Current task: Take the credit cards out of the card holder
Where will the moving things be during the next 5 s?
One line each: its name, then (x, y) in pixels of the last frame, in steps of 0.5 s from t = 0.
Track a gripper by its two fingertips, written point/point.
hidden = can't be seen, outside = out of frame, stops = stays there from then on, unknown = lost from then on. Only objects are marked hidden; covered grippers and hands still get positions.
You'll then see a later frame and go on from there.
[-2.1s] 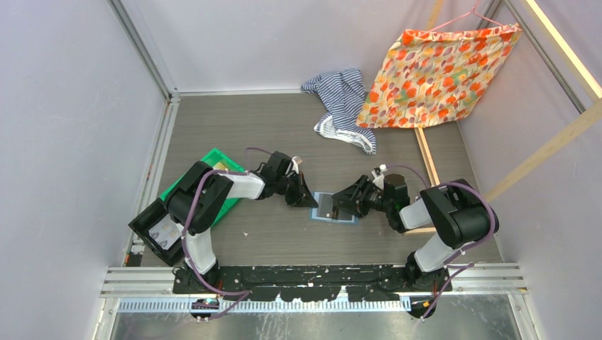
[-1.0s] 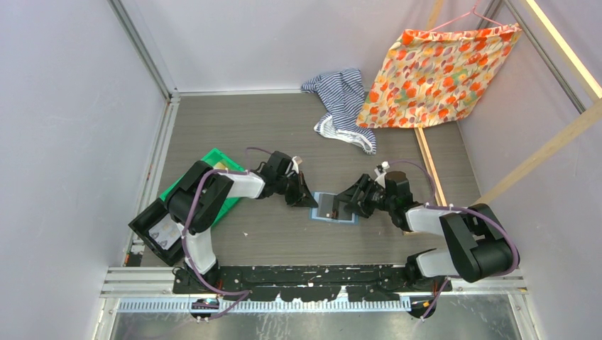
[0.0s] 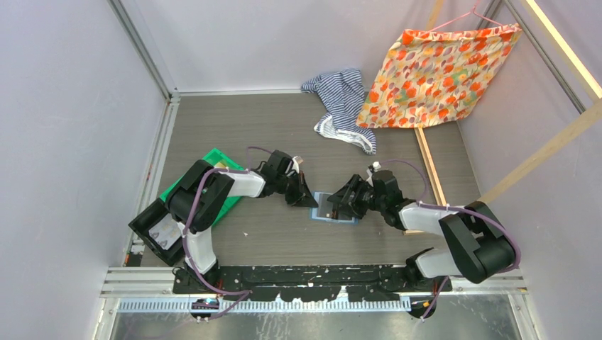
black credit card: (337, 208) (337, 208) (337, 208) (338, 208) (342, 208) (344, 209) (346, 211) (346, 206) (342, 202) (324, 190) (316, 181)
robot's left gripper: (317, 205)/(317, 205) (317, 205)/(317, 205) (317, 205)/(317, 205) (317, 205)/(317, 205) (316, 205)/(317, 205) (309, 204)/(312, 203) (295, 196)/(305, 194) (285, 191)/(296, 189) (271, 181)/(281, 178) (283, 185)/(297, 179) (300, 183)/(308, 177)
robot's right gripper: (329, 199)/(339, 208) (327, 198)/(336, 207) (332, 204)/(335, 207) (337, 207)/(337, 207) (347, 208)/(347, 208) (352, 210)/(352, 210) (354, 212)/(354, 212) (354, 205)/(354, 205) (350, 200)/(350, 200) (332, 190)/(332, 190) (323, 181)/(323, 181)

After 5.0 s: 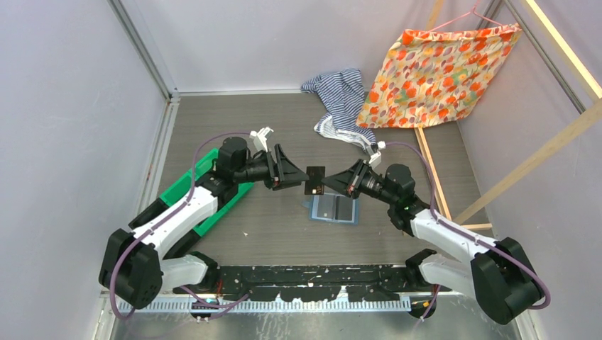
black credit card: (315, 180) (310, 181) (289, 178) (261, 176) hidden hidden hidden hidden hidden hidden hidden
green and black compartment bin: (192, 205) (192, 205) (192, 205) (192, 205) (192, 205) (192, 205) (192, 205) (197, 199) (207, 186) stops
robot's left gripper: (301, 182)/(308, 177) (305, 180)/(309, 177) (307, 178)/(307, 178) (231, 178)/(232, 177) (182, 212)/(182, 212) (184, 214)/(184, 214) (194, 206)/(194, 205) (203, 194)/(203, 193) (207, 184)/(207, 183) (210, 176)/(210, 175) (215, 194)/(215, 193)
robot's right gripper: (322, 181)/(322, 181) (318, 182)/(318, 182) (316, 181)/(317, 184) (325, 171)/(335, 179) (325, 178)/(337, 187) (324, 180)/(337, 189) (326, 188)/(340, 195) stops

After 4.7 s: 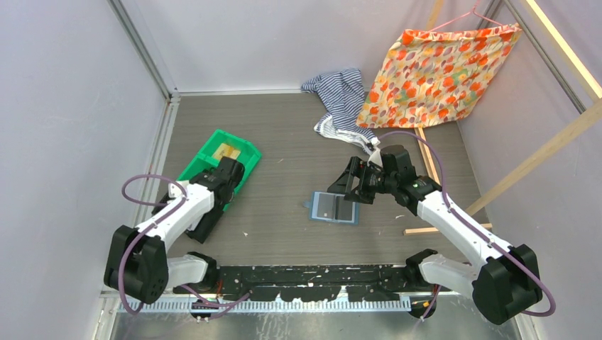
black credit card: hidden hidden (221, 194) (217, 187) (224, 170) hidden hidden hidden hidden hidden hidden
green and black compartment bin: (207, 186) (207, 190) (205, 192) (209, 182) (220, 164) (223, 160) stops
robot's left gripper: (212, 188)/(212, 187) (212, 196)/(212, 195) (192, 194)/(191, 193) (195, 176)/(195, 175) (216, 149)/(216, 148) (228, 150)/(228, 150) (223, 163)/(223, 163) (225, 162)/(225, 162) (226, 165)/(226, 159) (226, 171)/(227, 155) (236, 154)/(241, 136)

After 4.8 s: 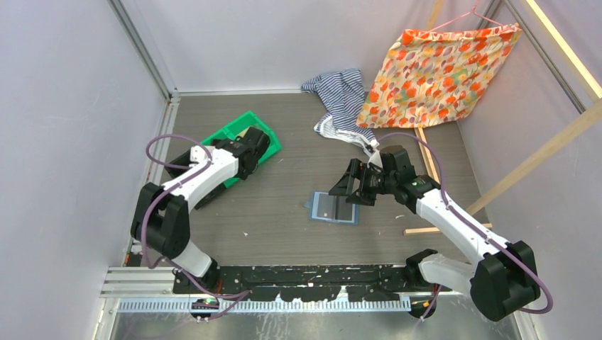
robot's left gripper: (228, 166)/(229, 148) (276, 155)/(288, 147) (320, 191)/(330, 189) (331, 198)/(339, 195) (333, 205)/(341, 201) stops
robot's right gripper: (330, 193)/(346, 200) (338, 190)/(354, 197) (344, 196)/(349, 200) (352, 197)/(357, 199) (350, 202)/(354, 204) (349, 203)/(353, 206) (349, 203)/(352, 205) (352, 206)/(356, 209) (353, 201)/(357, 204) (351, 203)/(354, 206) (348, 205)/(352, 207)

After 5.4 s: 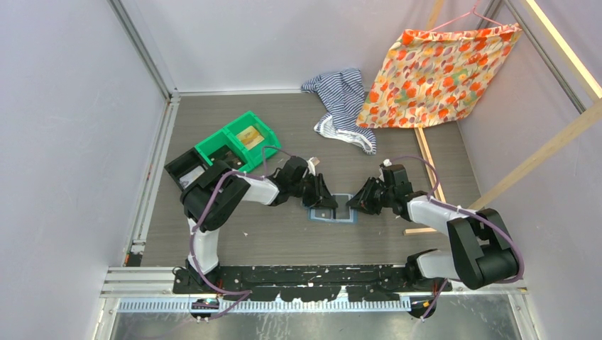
second black credit card: (341, 208) (341, 207) (337, 207) (331, 207) (325, 208) (311, 193) (294, 176) hidden hidden hidden hidden
robot's left gripper: (334, 207)/(338, 206) (334, 207)/(336, 206) (332, 206)/(332, 206) (324, 206)/(325, 206) (319, 208)/(319, 208) (317, 197)/(318, 197) (265, 167)/(266, 167) (228, 147)/(228, 147) (231, 145)/(231, 146) (228, 151)/(228, 152) (227, 158)/(230, 161)
robot's right gripper: (347, 204)/(351, 206) (347, 203)/(350, 205) (347, 202)/(350, 205) (346, 202)/(349, 205) (346, 202)/(355, 208) (339, 195)/(350, 202) (343, 190)/(354, 198) stops

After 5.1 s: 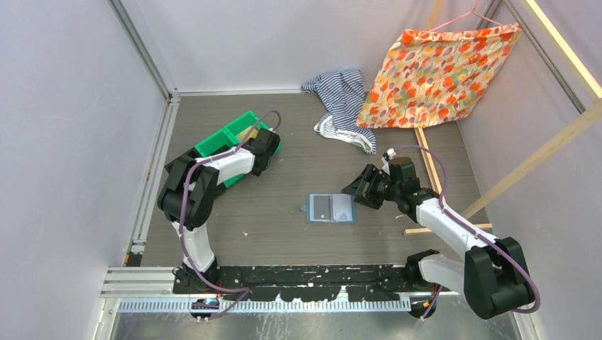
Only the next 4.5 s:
dark grey credit card: (322, 207) (322, 207) (322, 207) (322, 207) (322, 207) (323, 207) (325, 206) (329, 206) (335, 207) (339, 207)
robot's left gripper: (227, 158)/(231, 163) (234, 139)/(241, 144) (293, 180)/(299, 181) (319, 193)/(324, 193) (316, 202)/(323, 201) (313, 205)/(320, 204) (318, 205)/(324, 205) (324, 202)/(330, 201) (339, 201)/(345, 200) (343, 201)/(348, 199)
robot's right gripper: (343, 191)/(354, 199) (345, 192)/(356, 200) (344, 197)/(356, 204) (338, 206)/(344, 209) (344, 204)/(352, 208) (344, 206)/(353, 209) (344, 206)/(353, 209) (344, 205)/(353, 209) (346, 204)/(355, 208) (352, 204)/(362, 208)

